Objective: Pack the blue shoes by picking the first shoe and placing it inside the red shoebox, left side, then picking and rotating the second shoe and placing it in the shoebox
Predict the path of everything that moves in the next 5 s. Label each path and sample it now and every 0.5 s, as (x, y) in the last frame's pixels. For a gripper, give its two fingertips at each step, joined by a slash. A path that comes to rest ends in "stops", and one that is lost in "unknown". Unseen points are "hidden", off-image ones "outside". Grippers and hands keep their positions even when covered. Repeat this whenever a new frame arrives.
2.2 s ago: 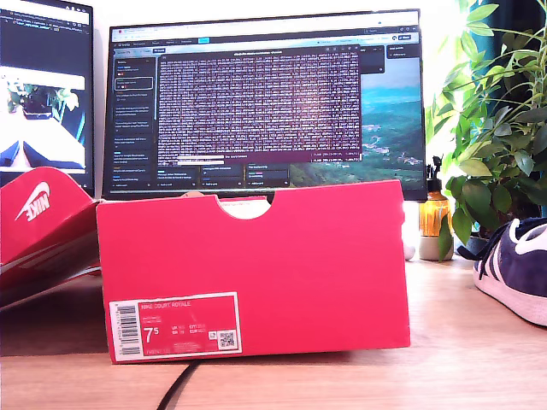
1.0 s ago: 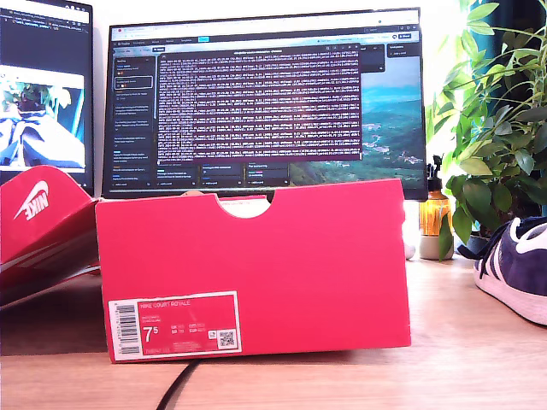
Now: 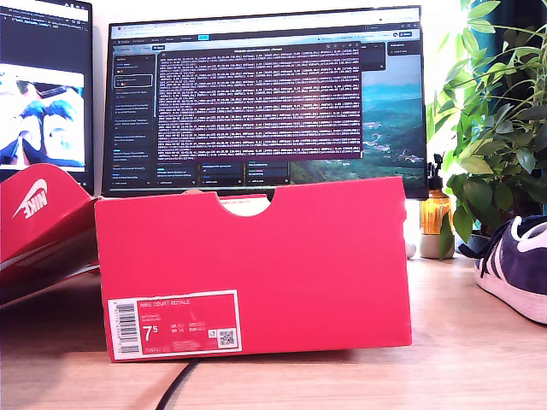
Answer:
blue sneaker with white stripes: (532, 270) (532, 270) (532, 270) (528, 265) (521, 253) (513, 241) (421, 173) (329, 106) (273, 140) (250, 220) (245, 234)
left gripper: outside outside outside (80, 278)/(89, 272) (86, 276)/(95, 270) (92, 273)/(101, 267) stops
right gripper: outside outside outside (512, 201)/(541, 201) (496, 224)/(527, 224) (480, 248)/(513, 246) (382, 172)/(415, 178) (284, 96)/(316, 109) (227, 122)/(261, 137) (190, 205)/(222, 220) (182, 199)/(219, 216)

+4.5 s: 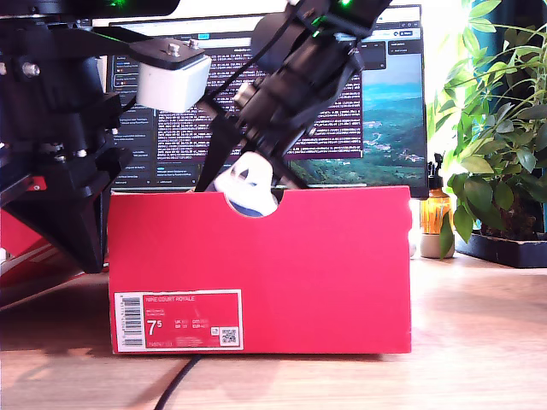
blue sneaker with white stripes: (250, 220) (245, 234) (240, 248) (239, 251) (239, 251) (239, 251) (239, 251) (239, 251) (241, 249) (242, 247) (236, 248)
right gripper: (190, 205)/(222, 220) (182, 199)/(219, 216) (174, 193)/(216, 212) (183, 184)/(224, 203) (210, 185)/(251, 198) (247, 200)/(292, 206) (245, 212)/(289, 221) (238, 233)/(275, 243) (233, 253)/(257, 259) (240, 251)/(259, 255) (235, 249)/(255, 253)

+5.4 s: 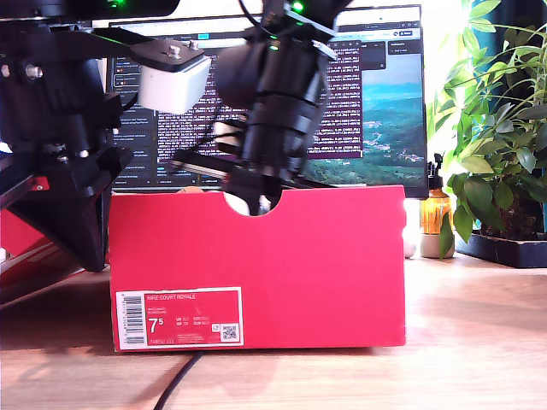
blue sneaker with white stripes: (227, 248) (222, 252) (221, 253) (222, 253) (222, 253) (220, 253) (220, 253) (220, 253) (217, 253) (207, 253) (200, 253)
red Nike shoebox: (258, 266) (258, 266) (258, 266) (259, 266) (259, 265) (258, 265) (257, 265) (257, 265) (255, 265) (242, 264) (234, 264)
left gripper: (95, 272)/(103, 266) (98, 271)/(106, 265) (98, 271)/(107, 265) (100, 274)/(109, 268) (107, 278)/(116, 272) (115, 281)/(125, 275) (121, 283)/(130, 277) (124, 284)/(133, 278) (121, 283)/(130, 278) (92, 279)/(101, 273) (76, 276)/(84, 271)
right gripper: (225, 244)/(246, 249) (226, 231)/(255, 232) (232, 190)/(265, 193) (295, 172)/(328, 173) (370, 156)/(400, 154) (428, 121)/(456, 116) (454, 114)/(483, 108) (459, 126)/(491, 121) (464, 135)/(497, 131) stops

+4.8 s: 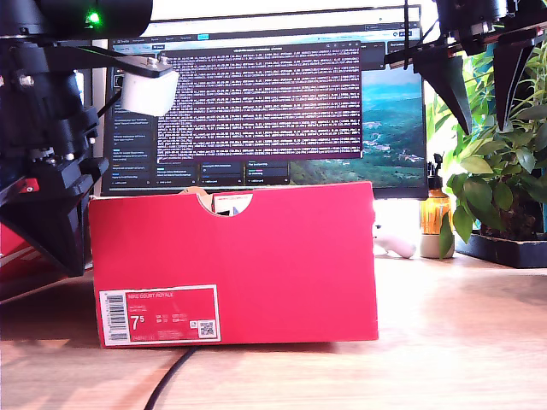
blue sneaker with white stripes: hidden hidden hidden hidden hidden hidden (540, 224) (502, 87) (438, 2) (354, 24) (306, 89)
left gripper: (75, 276)/(84, 271) (76, 276)/(85, 271) (83, 276)/(92, 271) (88, 277)/(97, 272) (91, 278)/(100, 273) (94, 278)/(103, 273) stops
right gripper: (468, 134)/(501, 131) (464, 134)/(497, 131) outside outside outside outside outside outside outside outside (320, 85)/(336, 91)

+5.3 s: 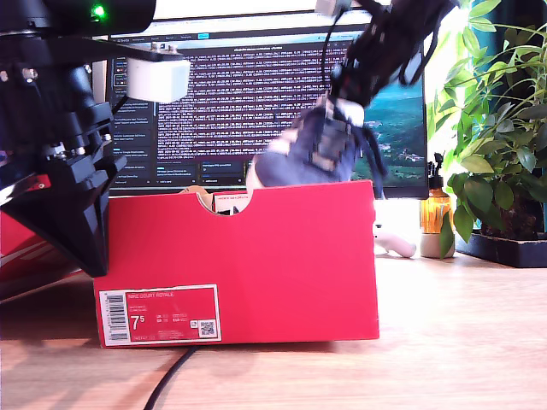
blue sneaker with white stripes: (309, 167) (304, 199) (299, 231) hidden hidden hidden hidden hidden hidden hidden hidden
left gripper: (98, 277)/(107, 272) (99, 276)/(108, 271) (100, 276)/(109, 270) (90, 283)/(99, 276) (72, 294)/(81, 287) outside outside outside outside outside outside
right gripper: (314, 157)/(327, 162) (304, 192)/(317, 197) (294, 228)/(307, 231) (296, 222)/(308, 225) (306, 190)/(316, 190) (324, 149)/(332, 150) (346, 103)/(353, 105) outside outside outside outside

